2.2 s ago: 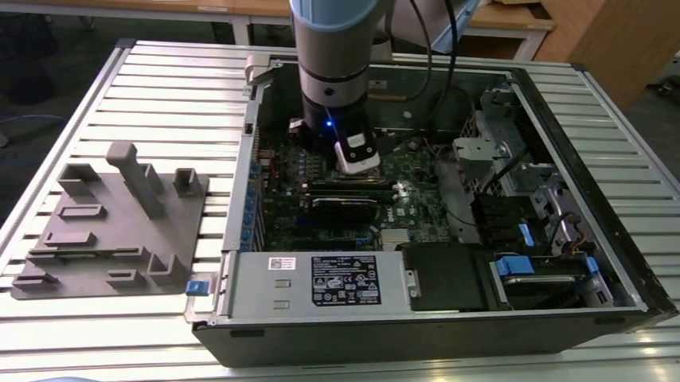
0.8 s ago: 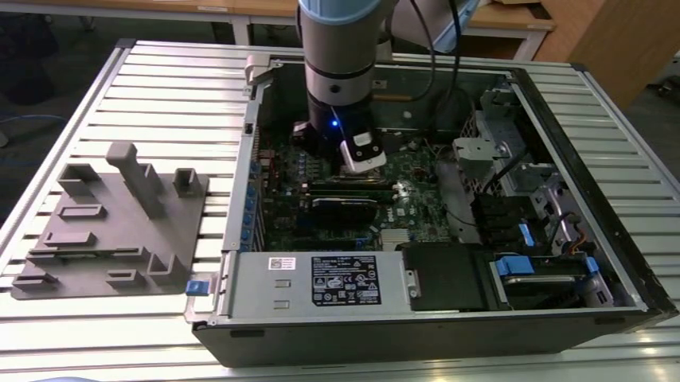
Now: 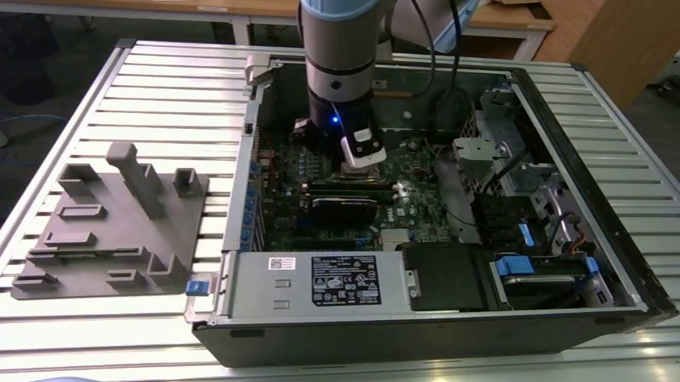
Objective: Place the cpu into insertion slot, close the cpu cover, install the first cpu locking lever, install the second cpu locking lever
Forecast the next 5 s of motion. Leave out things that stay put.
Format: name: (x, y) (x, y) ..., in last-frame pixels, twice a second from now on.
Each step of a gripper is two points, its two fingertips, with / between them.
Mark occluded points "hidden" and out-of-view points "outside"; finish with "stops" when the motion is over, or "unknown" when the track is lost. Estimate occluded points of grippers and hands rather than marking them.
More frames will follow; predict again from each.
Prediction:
gripper: (340, 175)/(340, 175) (341, 173)/(341, 173) (346, 172)/(346, 172) (353, 172)/(353, 172) (359, 171)/(358, 171) (360, 167)/(359, 167) (360, 165)/(359, 165) stops

